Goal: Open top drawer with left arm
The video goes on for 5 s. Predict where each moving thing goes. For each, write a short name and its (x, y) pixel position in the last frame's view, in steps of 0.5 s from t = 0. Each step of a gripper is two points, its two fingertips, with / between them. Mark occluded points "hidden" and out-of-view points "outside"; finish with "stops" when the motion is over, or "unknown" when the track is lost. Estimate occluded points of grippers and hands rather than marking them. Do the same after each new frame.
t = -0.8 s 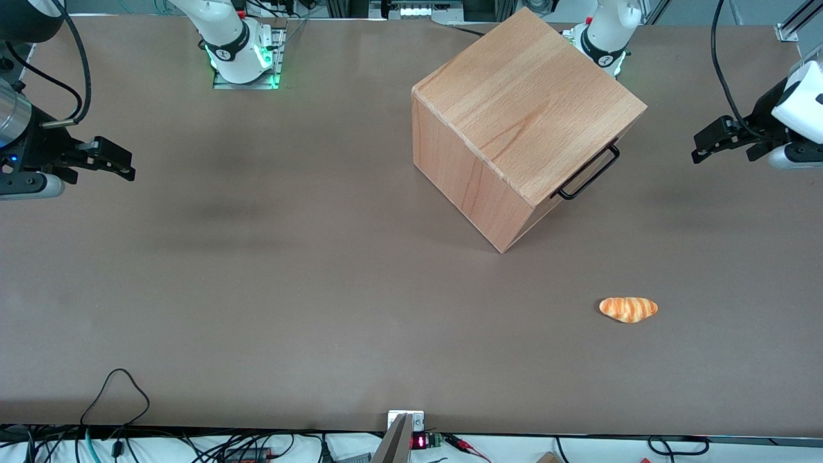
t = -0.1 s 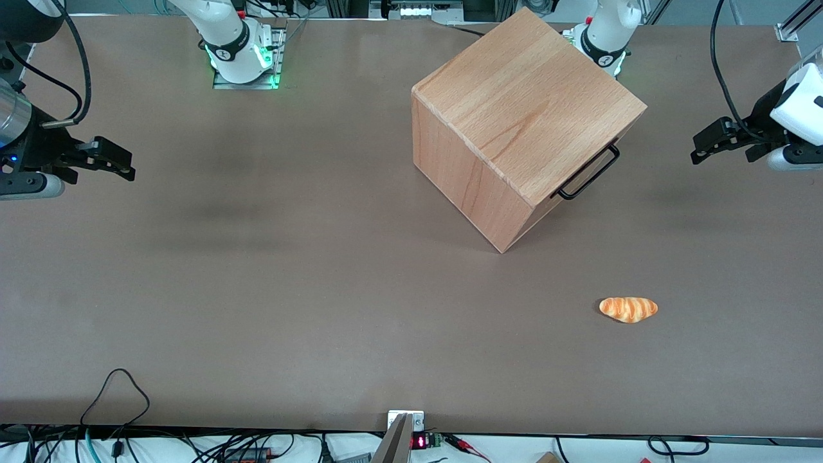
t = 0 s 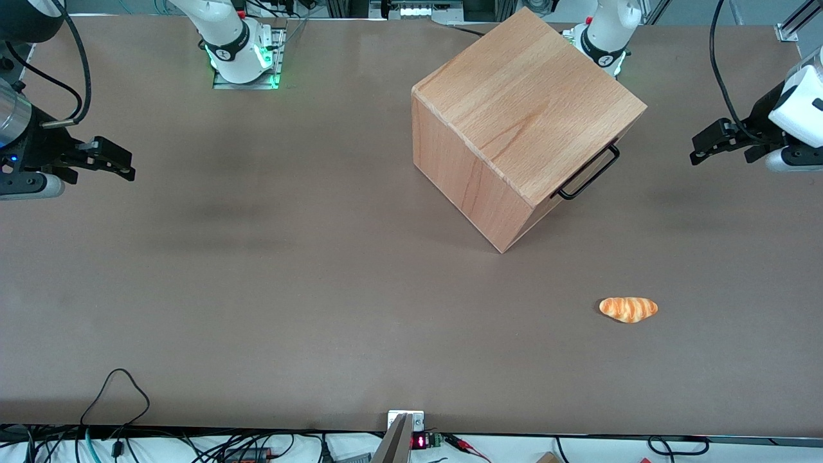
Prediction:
gripper: (695, 159)/(745, 157) (681, 173)/(731, 182) (644, 183)/(683, 205) (609, 179)/(641, 206) (597, 176)/(627, 203) (593, 175)/(621, 203) (591, 174)/(619, 203) (590, 174)/(617, 203) (587, 174)/(613, 202) (586, 176)/(613, 204) (591, 182)/(619, 209)

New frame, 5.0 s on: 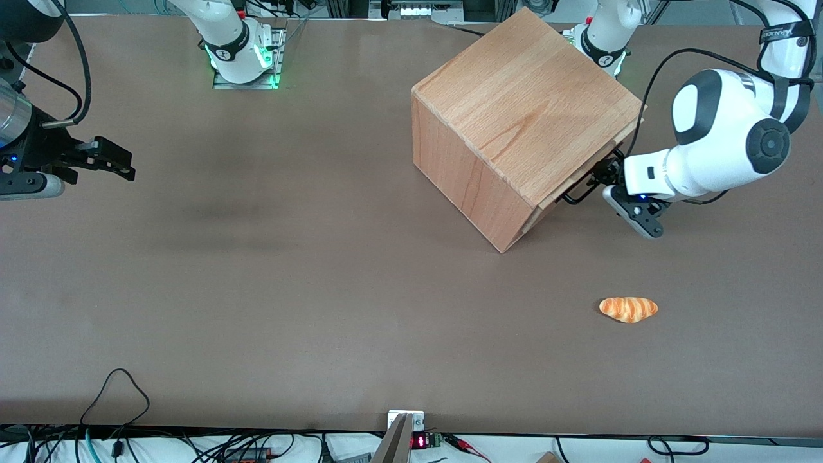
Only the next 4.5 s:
wooden drawer with black handle: (534, 131) (562, 158) (588, 179) (599, 189) stops
gripper: (593, 183)/(621, 210) (620, 209)/(653, 233) (653, 231)/(691, 250) (669, 240)/(710, 258) (671, 242)/(712, 260) (673, 237)/(713, 256) (679, 218)/(719, 239) (703, 192)/(748, 212) (733, 155)/(785, 165) (742, 142)/(797, 147)

